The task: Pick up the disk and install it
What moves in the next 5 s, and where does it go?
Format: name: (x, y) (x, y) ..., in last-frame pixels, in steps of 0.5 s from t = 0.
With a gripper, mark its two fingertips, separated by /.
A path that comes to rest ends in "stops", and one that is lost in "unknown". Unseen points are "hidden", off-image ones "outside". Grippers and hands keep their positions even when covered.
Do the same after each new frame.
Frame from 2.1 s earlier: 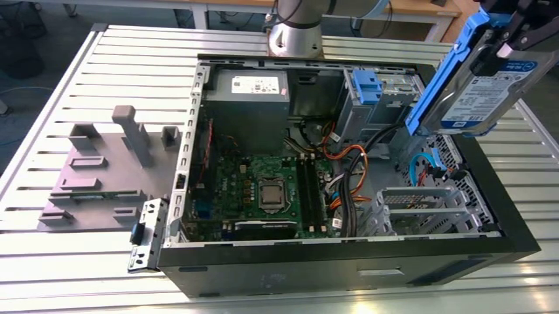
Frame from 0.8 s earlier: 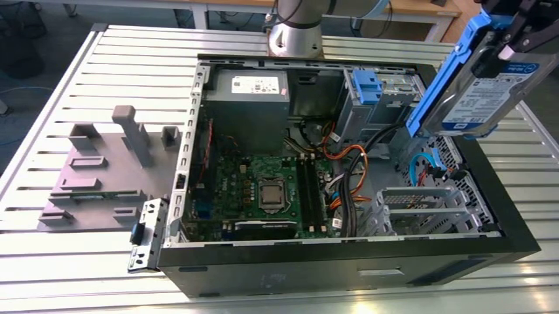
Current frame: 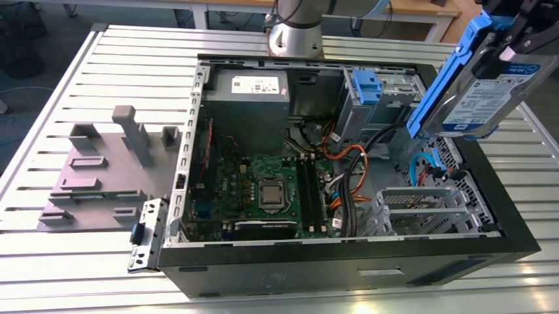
hard disk in blue caddy: (483, 84) (483, 85) (484, 85) (484, 86) (485, 87) (485, 88) (486, 88) (486, 89) (488, 91) (490, 94) (492, 97)
gripper: (472, 56)/(485, 72) (473, 57)/(486, 73) (473, 58)/(486, 74) (474, 58)/(487, 74) (474, 59)/(487, 75) (475, 60)/(488, 76) (475, 60)/(489, 77) (476, 61)/(489, 77) (478, 63)/(491, 80) (478, 64)/(492, 80) (481, 68)/(495, 85)

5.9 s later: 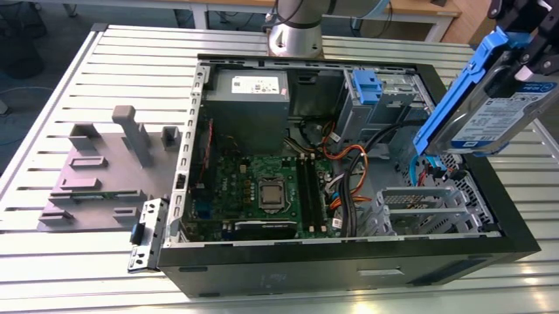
hard disk in blue caddy: (494, 101) (495, 102) (496, 104) (498, 106) (499, 108) (500, 111) (501, 113) (502, 114) (502, 116) stops
gripper: (484, 72)/(499, 90) (485, 73)/(499, 90) (486, 74)/(500, 92) (488, 77)/(502, 95) (489, 79)/(504, 98) (491, 81)/(505, 100) (491, 81)/(505, 101) (492, 82)/(506, 102) (494, 84)/(508, 105) (496, 87)/(510, 108) (497, 89)/(512, 111)

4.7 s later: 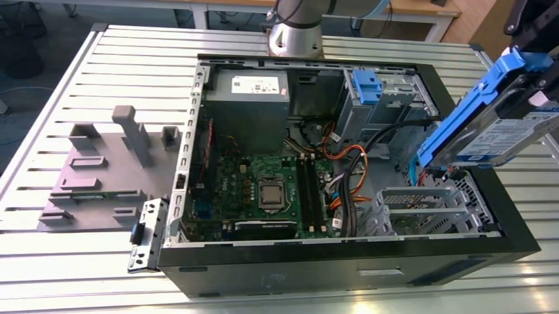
hard disk in blue caddy: (503, 118) (505, 120) (506, 123) (507, 126) (509, 127) (510, 129) (511, 131) (512, 133) (514, 134) stops
gripper: (496, 88)/(511, 109) (498, 90)/(513, 112) (500, 93)/(515, 114) (501, 95)/(516, 117) (503, 97)/(518, 119) (504, 99)/(519, 121) (505, 100)/(521, 123) (506, 102)/(522, 124) (507, 103)/(523, 126) stops

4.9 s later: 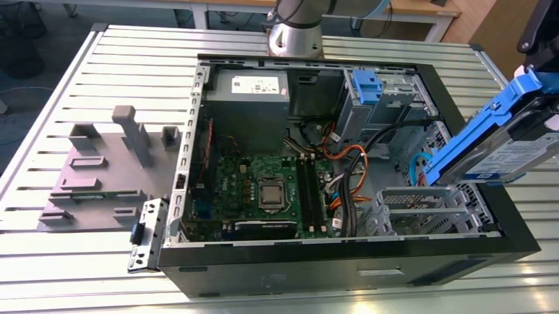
hard disk in blue caddy: (515, 138) (516, 139) (514, 140) (511, 141) (509, 143) (505, 147) (503, 151) (500, 154) (497, 156) (494, 157) (492, 157)
gripper: (509, 106)/(524, 129) (510, 107)/(525, 130) (509, 109)/(525, 132) (505, 110)/(520, 133) (502, 113)/(517, 136) (499, 117)/(513, 141) (499, 121)/(513, 145) (496, 123)/(510, 147) (493, 125)/(507, 148) (490, 126)/(504, 150) (489, 127)/(502, 150)

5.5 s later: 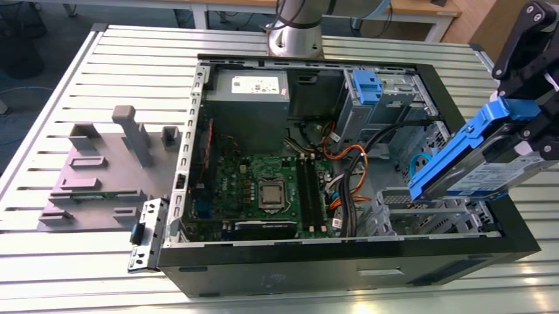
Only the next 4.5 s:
hard disk in blue caddy: (491, 158) (490, 158) (490, 158) (488, 159) (487, 159) (485, 160) (484, 161) stops
gripper: (488, 128)/(501, 151) (487, 128)/(500, 152) (487, 128)/(499, 152) (485, 129)/(497, 153) (483, 130)/(496, 154) (482, 131)/(495, 154) (481, 132)/(493, 155) (479, 132)/(492, 156) stops

